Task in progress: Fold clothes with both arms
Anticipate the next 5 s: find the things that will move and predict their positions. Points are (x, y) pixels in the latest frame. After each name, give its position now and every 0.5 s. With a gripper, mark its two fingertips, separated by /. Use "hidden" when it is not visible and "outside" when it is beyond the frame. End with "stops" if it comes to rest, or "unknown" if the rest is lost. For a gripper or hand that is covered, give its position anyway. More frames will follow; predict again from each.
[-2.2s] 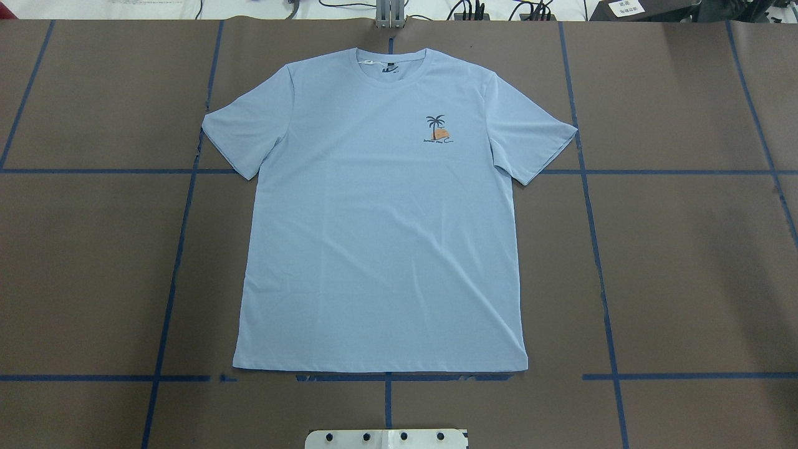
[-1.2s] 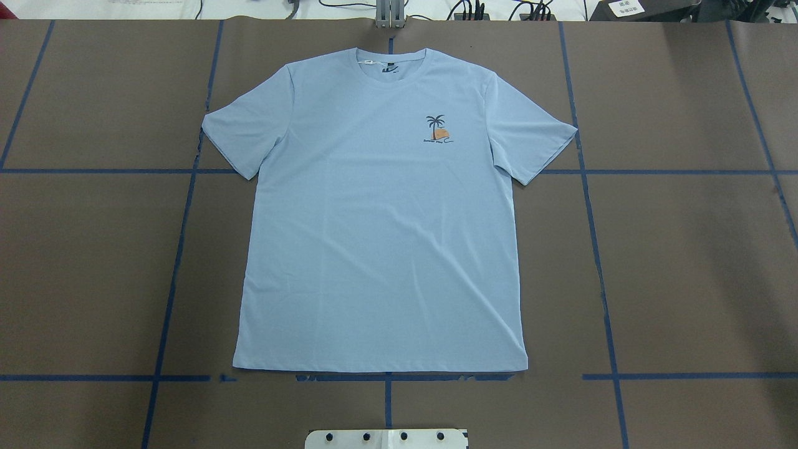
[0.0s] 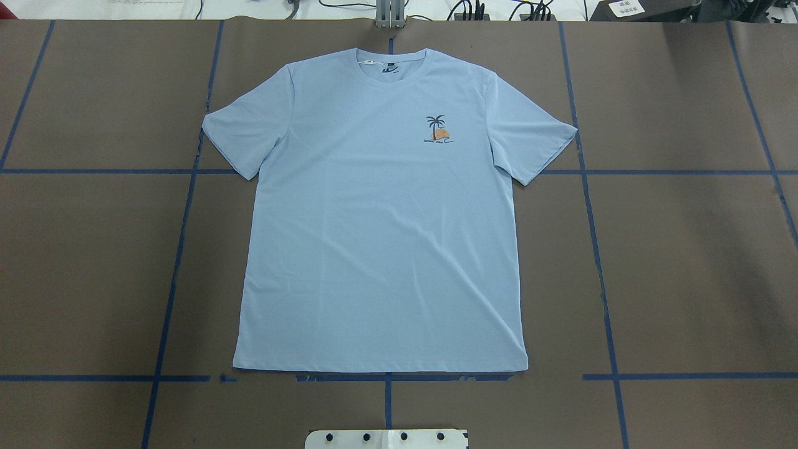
robot's left gripper: outside outside outside outside outside outside outside outside outside outside (24, 27)/(63, 46)
robot's right gripper: (743, 85)/(787, 87) (593, 100)/(631, 104) (566, 120)/(594, 121) (563, 128)/(583, 129) (572, 129)/(572, 129) (543, 107)/(543, 107) (470, 107)/(470, 107) (440, 115)/(442, 115) (426, 81)/(460, 86) (502, 25)/(549, 27) (641, 3)/outside

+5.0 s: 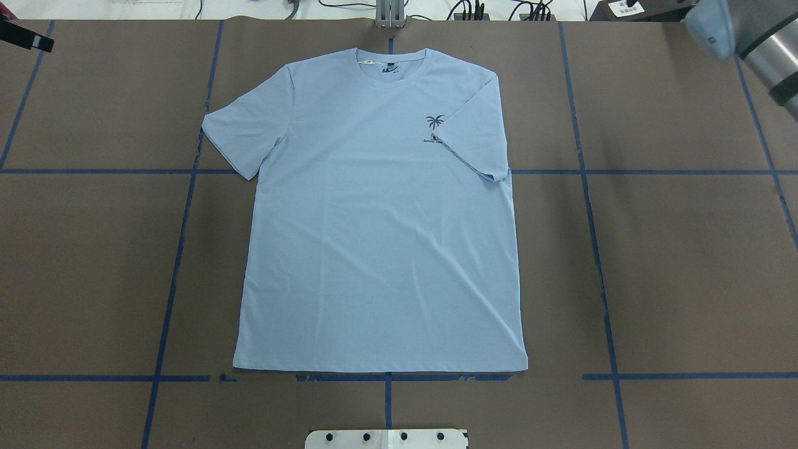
robot's left gripper: (17, 27)/(56, 46) (116, 49)/(147, 55) (171, 82)/(198, 86) (193, 108)/(217, 112) (200, 118)/(220, 121) (204, 120)/(218, 123) (221, 115)/(221, 115) (269, 113)/(270, 113) (318, 124)/(319, 124) (321, 123)/(328, 123) (315, 118)/(352, 121)
robot's right gripper: (632, 3)/outside (710, 6)/outside (722, 20)/(766, 13) (726, 27)/(770, 20) (726, 28)/(769, 21) (725, 29)/(768, 22) (724, 30)/(767, 23) (721, 31)/(765, 24) (718, 33)/(761, 26) (706, 38)/(749, 32) (662, 60)/(706, 58)

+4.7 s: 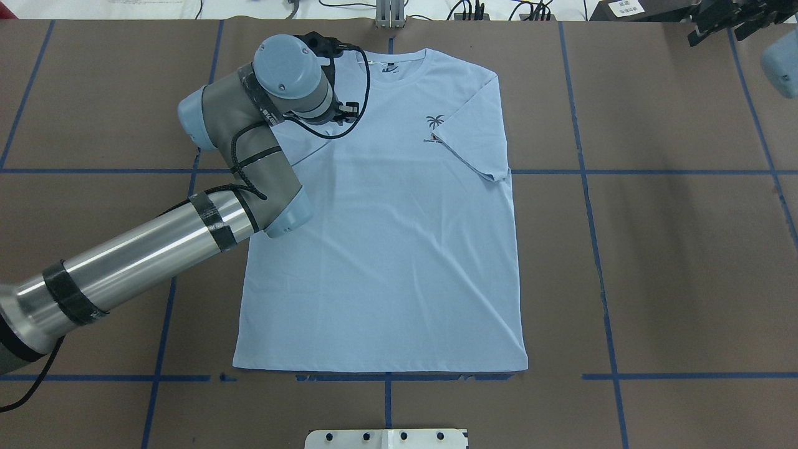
robot's left gripper: (322, 120)/(339, 121) (304, 122)/(348, 126) (283, 162)/(328, 168) (249, 237)/(295, 243) (228, 310)/(270, 312) (222, 335)/(259, 338) (228, 348)/(259, 350) (234, 357)/(260, 358) (247, 358)/(252, 359) (254, 357)/(254, 357) (257, 351)/(258, 351)
robot's right gripper: (693, 42)/(736, 36) (636, 83)/(682, 83) (576, 183)/(626, 195) (532, 285)/(580, 307) (523, 306)/(570, 330) (522, 306)/(570, 330) (522, 306)/(569, 330) (522, 306)/(569, 330) (522, 306)/(569, 330) (523, 314)/(566, 338) (524, 341)/(562, 363)

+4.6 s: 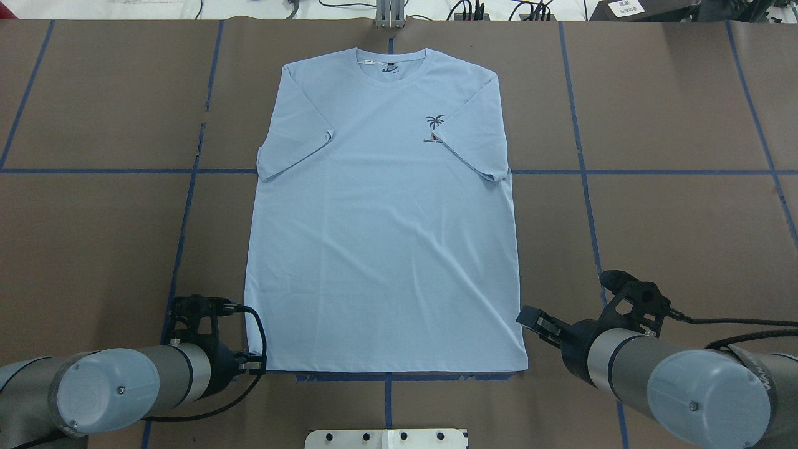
light blue T-shirt: (384, 216) (384, 216) (384, 216) (384, 216) (384, 216) (384, 216) (391, 225) (395, 281) (396, 265) (398, 233) (399, 202)
robot's left gripper: (254, 356)/(255, 356) (257, 350)/(258, 350) (256, 342)/(257, 342) (256, 341)/(257, 341) (256, 341)/(257, 341) (256, 342)/(257, 342) (255, 352)/(255, 352) (222, 414)/(223, 414) (236, 328)/(237, 328) (245, 192)/(245, 192) (258, 140)/(259, 140)
robot's right gripper: (524, 317)/(564, 341) (524, 344)/(562, 365) (514, 361)/(546, 378) (510, 366)/(532, 378) (514, 366)/(532, 375) (525, 359)/(525, 359) (531, 370)/(532, 370) (567, 411)/(568, 411) (566, 329)/(567, 329) (564, 224)/(565, 224) (552, 175)/(552, 175)

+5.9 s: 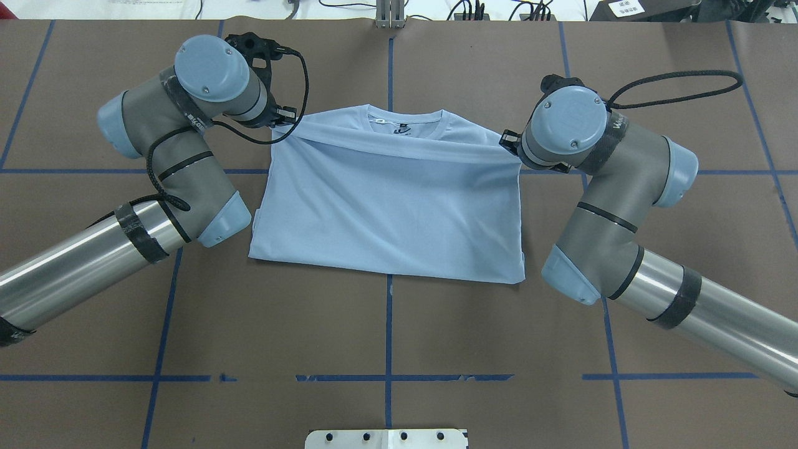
light blue T-shirt: (390, 197) (390, 197) (390, 197) (390, 197) (390, 197) (390, 197) (390, 197) (390, 197) (387, 195) (376, 188) (363, 181)
robot's left gripper: (272, 122)/(273, 122) (276, 126)/(277, 126) (275, 127)/(280, 128) (257, 117)/(297, 125) (234, 139)/(276, 149) (232, 220)/(274, 227) (248, 241)/(271, 245) (248, 243)/(268, 246) (258, 247)/(262, 248) (258, 243)/(258, 243) (206, 150)/(207, 150)
robot's right gripper: (528, 159)/(529, 159) (524, 158)/(525, 158) (521, 156)/(523, 156) (518, 134)/(546, 143) (527, 116)/(573, 125) stops

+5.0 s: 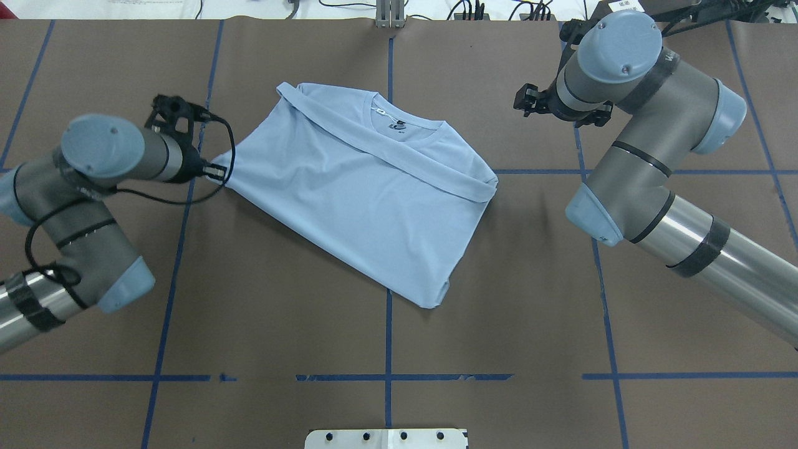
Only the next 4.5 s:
light blue T-shirt: (365, 182) (330, 159) (313, 145) (313, 145) (313, 145) (313, 145) (313, 145) (313, 145) (316, 146) (319, 147)
robot's left gripper: (209, 157)/(209, 157) (207, 77)/(208, 77) (197, 57)/(202, 59) (178, 48)/(211, 62) stops
robot's right gripper: (528, 113)/(575, 123) (526, 111)/(573, 121) (520, 112)/(566, 123) (472, 119)/(516, 135) (428, 141)/(464, 157) (403, 164)/(433, 177) (400, 186)/(425, 196) (405, 194)/(425, 201) (415, 196)/(416, 197) (446, 209)/(447, 210)

